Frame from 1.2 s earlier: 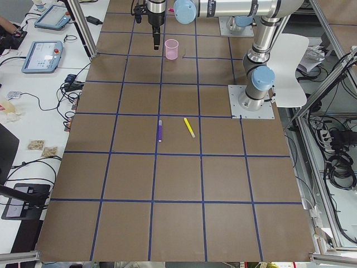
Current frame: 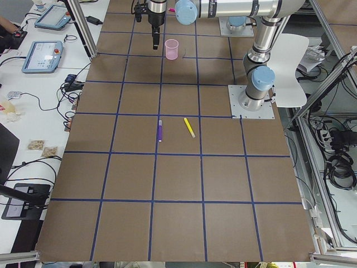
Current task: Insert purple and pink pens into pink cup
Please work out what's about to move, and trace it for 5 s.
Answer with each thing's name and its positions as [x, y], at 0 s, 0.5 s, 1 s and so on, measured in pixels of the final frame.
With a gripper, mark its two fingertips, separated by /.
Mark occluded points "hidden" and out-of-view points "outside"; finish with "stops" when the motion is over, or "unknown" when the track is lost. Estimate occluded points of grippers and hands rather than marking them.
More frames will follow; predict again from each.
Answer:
pink pen: [177, 9] [177, 9] [177, 9] [177, 9] [177, 9] [177, 9] [169, 13] [159, 17] [155, 24] [163, 35] [168, 39]
robot's left gripper: [155, 49]/[155, 38] [157, 51]/[157, 40] [155, 61]/[157, 49] [157, 94]/[162, 80] [149, 118]/[159, 105] [147, 131]/[161, 123] [151, 138]/[165, 133] [154, 137]/[165, 133] [158, 135]/[161, 134] [158, 133]/[159, 132] [153, 113]/[154, 112]
robot's right gripper: outside [168, 5]/outside [170, 9]/[173, 4] [171, 11]/[173, 7] [172, 10]/[173, 8] [171, 8]/[172, 7] [158, 1]/outside [145, 3]/[145, 2] [151, 23]/[150, 22] [158, 32]/[158, 31] [163, 36]/[163, 35]

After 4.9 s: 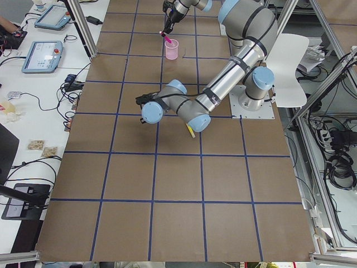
purple pen: hidden hidden [162, 51] [165, 45] [170, 37] [171, 41] [172, 46] [172, 50] stops
pink pen: [167, 39] [169, 42] [170, 45] stops
robot's left gripper: [154, 117]/[155, 116] [151, 88]/[153, 87] [157, 62]/[158, 61] [164, 45]/[165, 44] [171, 38]/[172, 38] [171, 39]/[173, 39] [173, 41]/[174, 41] [168, 38]/[178, 40] [155, 26]/[170, 30] [146, 31]/[160, 30] [161, 42]/[166, 32]
robot's right gripper: [163, 36]/[163, 35] [162, 37]/[162, 34] [151, 23]/[153, 18] outside outside outside outside outside outside outside outside

